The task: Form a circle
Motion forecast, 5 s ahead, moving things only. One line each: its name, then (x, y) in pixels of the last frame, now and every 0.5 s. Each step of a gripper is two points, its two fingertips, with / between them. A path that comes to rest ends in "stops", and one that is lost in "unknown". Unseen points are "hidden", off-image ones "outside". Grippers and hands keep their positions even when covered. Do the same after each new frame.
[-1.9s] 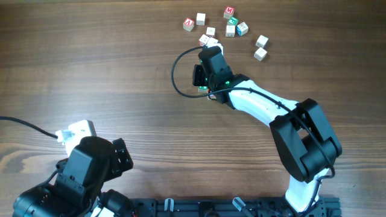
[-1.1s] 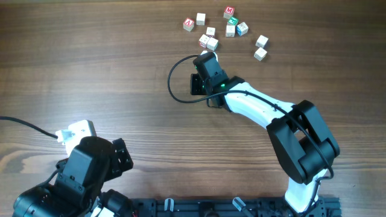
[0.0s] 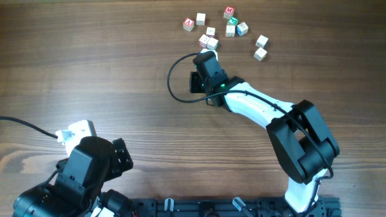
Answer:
right gripper: (200, 87)/(221, 84) (200, 87)/(221, 84) (199, 88)/(221, 84) (199, 88)/(221, 84) (199, 89)/(221, 84) (199, 89)/(221, 84) (198, 87)/(220, 84) (201, 84)/(222, 82) (206, 81)/(227, 78) stops

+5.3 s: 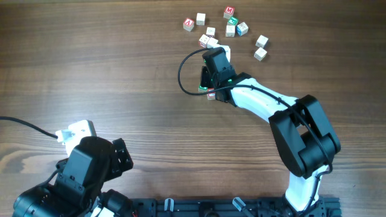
right gripper: (209, 82)/(229, 78) (209, 83)/(229, 78) (209, 83)/(229, 78) (209, 83)/(229, 78) (209, 83)/(229, 78) (209, 81)/(230, 77) (211, 77)/(233, 75) (222, 80)/(252, 81) (242, 98)/(276, 102) (276, 103)/(312, 111) (318, 97)/(357, 110)

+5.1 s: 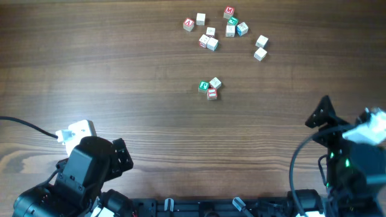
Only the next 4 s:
left gripper: (78, 164)/(122, 151) (78, 164)/(122, 151) (78, 164)/(122, 151) (78, 164)/(122, 151) (82, 154)/(123, 142) (89, 132)/(125, 124) (94, 120)/(128, 115) (98, 114)/(133, 113) (98, 115)/(133, 113)
right gripper: (327, 95)/(366, 110) (304, 103)/(337, 110) (288, 107)/(320, 111) (284, 108)/(316, 111) stops

